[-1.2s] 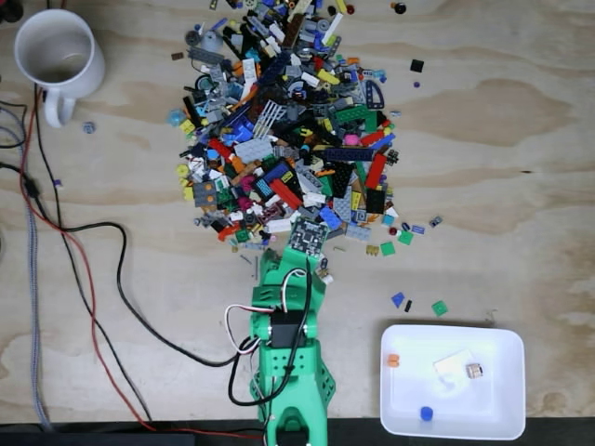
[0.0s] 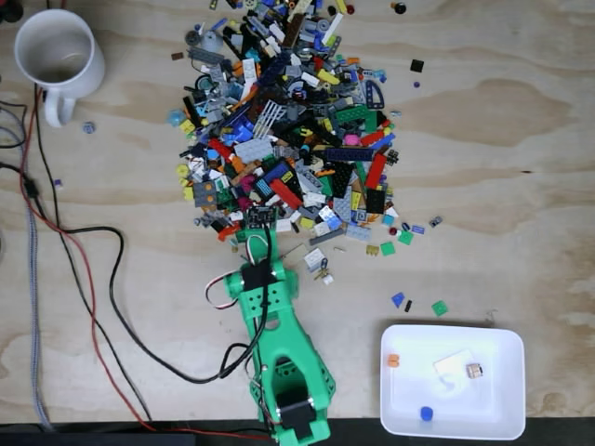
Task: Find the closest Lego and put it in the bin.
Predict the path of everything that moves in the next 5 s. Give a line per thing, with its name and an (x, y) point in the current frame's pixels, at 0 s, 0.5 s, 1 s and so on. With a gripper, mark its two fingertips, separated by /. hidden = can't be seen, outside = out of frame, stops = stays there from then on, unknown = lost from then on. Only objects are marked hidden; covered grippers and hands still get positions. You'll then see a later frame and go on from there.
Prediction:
gripper: (276, 297)/(258, 292) (276, 296)/(258, 292) (287, 285)/(270, 279) (290, 283)/(271, 277) (292, 284)/(275, 279) (274, 283)/(265, 281) (269, 271)/(260, 268) (319, 263)/(311, 257) (391, 298)/(385, 287) (439, 362)/(437, 348) (380, 290)/(371, 268)

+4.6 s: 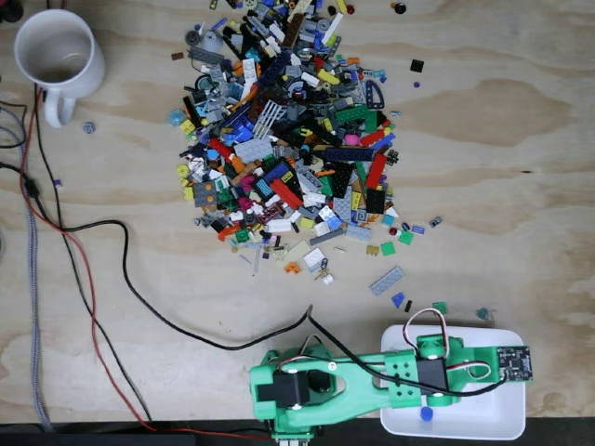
light gray Lego plate: (387, 281) (387, 281) (387, 281) hidden hidden hidden hidden hidden hidden hidden (419, 357)
translucent teal Lego piece: (482, 313) (486, 303) (488, 295) (482, 301) (479, 310) (480, 304) (481, 298) stops
gripper: (438, 369)/(435, 352) (361, 280)/(352, 260) (351, 285)/(345, 265) (378, 278)/(374, 259) (386, 295)/(383, 278) (388, 291)/(386, 283) (385, 281)/(383, 273) (419, 300)/(418, 291) (435, 369)/(436, 346) (430, 283)/(419, 252) (312, 254)/(288, 238)

